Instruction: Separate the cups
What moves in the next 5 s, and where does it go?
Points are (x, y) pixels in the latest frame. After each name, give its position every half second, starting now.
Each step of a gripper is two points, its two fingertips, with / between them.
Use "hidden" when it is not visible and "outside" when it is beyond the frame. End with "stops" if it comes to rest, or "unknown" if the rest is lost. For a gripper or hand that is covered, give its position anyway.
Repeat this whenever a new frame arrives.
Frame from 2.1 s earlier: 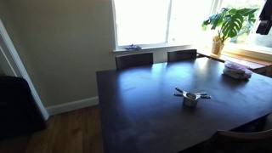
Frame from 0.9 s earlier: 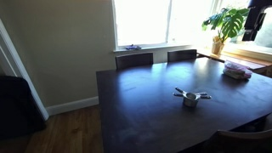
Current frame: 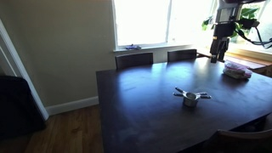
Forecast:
large metal measuring cup: (192, 100) (192, 100) (192, 100) (192, 100) (192, 100) (192, 100) (192, 100) (190, 100) (187, 99) stops
gripper: (221, 60)/(214, 63) (220, 61)/(213, 64) (216, 71)/(210, 74) (214, 79)/(210, 86) (211, 87)/(209, 95) (210, 92)/(210, 101) (207, 95)/(206, 104) (204, 96)/(203, 103) (203, 100)/(203, 102) (203, 98)/(203, 101) (205, 90)/(205, 93)

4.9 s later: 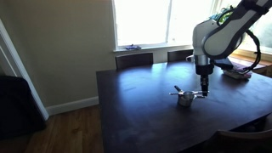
gripper: (205, 93)/(205, 96) (206, 82)/(206, 84) (210, 76)/(210, 79) (211, 79)/(214, 86) (204, 87)/(208, 95) (200, 93)/(204, 101) (198, 96)/(202, 104) (199, 99)/(201, 104) (199, 100)/(201, 103) (199, 95)/(201, 100) (200, 87)/(203, 95)

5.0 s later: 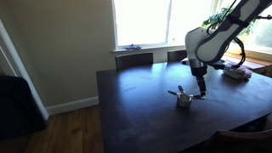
medium metal measuring cup: (184, 98) (184, 98) (184, 98) (184, 98) (185, 98) (186, 97) (187, 96) (188, 91) (189, 86) (192, 81) (202, 84)
small metal measuring cup: (186, 98) (186, 98) (186, 98) (186, 98) (187, 98) (189, 97) (190, 96) (191, 91) (192, 87) (196, 82) (206, 85)
smallest metal measuring cup: (183, 96) (183, 96) (183, 96) (183, 96) (183, 96) (185, 96) (186, 95) (187, 91) (189, 86) (192, 82) (203, 87)
gripper: (200, 87)/(203, 95) (194, 80)/(190, 86) (192, 82)/(183, 87) (187, 85)/(176, 89) (186, 89)/(177, 91) (183, 91)/(179, 92) (183, 91)/(179, 92) (184, 88)/(180, 89) (185, 82)/(181, 83) (189, 74)/(185, 75) (201, 75)/(197, 75)

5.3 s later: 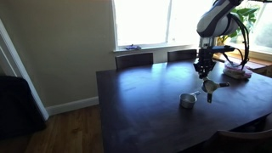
medium metal measuring cup: (208, 85) (209, 93) (210, 93) (208, 92) (209, 93) (210, 93) (211, 93) (211, 93) (208, 94) stops
small metal measuring cup: (212, 86) (209, 97) (206, 99) (206, 100) (209, 103) (212, 105) stops
smallest metal measuring cup: (210, 89) (206, 96) (204, 96) (204, 97) (207, 99) (210, 101) stops
gripper: (205, 78)/(202, 79) (206, 89)/(204, 89) (204, 88)/(202, 88) (200, 87)/(200, 87) (204, 89)/(203, 89) (202, 89)/(202, 89) (202, 89)/(203, 89) (203, 89)/(205, 89) (199, 84)/(203, 84) (193, 73)/(195, 75) (192, 70)/(189, 74)

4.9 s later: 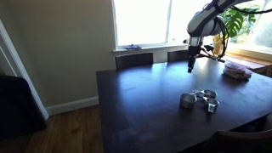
gripper: (192, 69)/(190, 73) (197, 75)/(192, 80) (215, 81)/(213, 88) (216, 86)/(216, 94) (213, 94)/(214, 103) (206, 98)/(208, 107) (200, 101)/(200, 110) (197, 101)/(198, 111) (195, 100)/(197, 110) (190, 99)/(191, 108) (193, 93)/(194, 103)

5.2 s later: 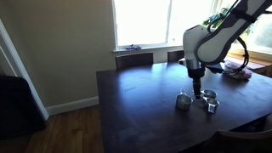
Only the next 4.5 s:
gripper: (197, 89)/(198, 99) (205, 88)/(202, 95) (208, 89)/(204, 95) (205, 92)/(201, 98) (205, 93)/(201, 99) (205, 96)/(200, 102) (202, 97)/(198, 104) (200, 100)/(198, 104) (198, 101)/(197, 103) (197, 101)/(197, 103)

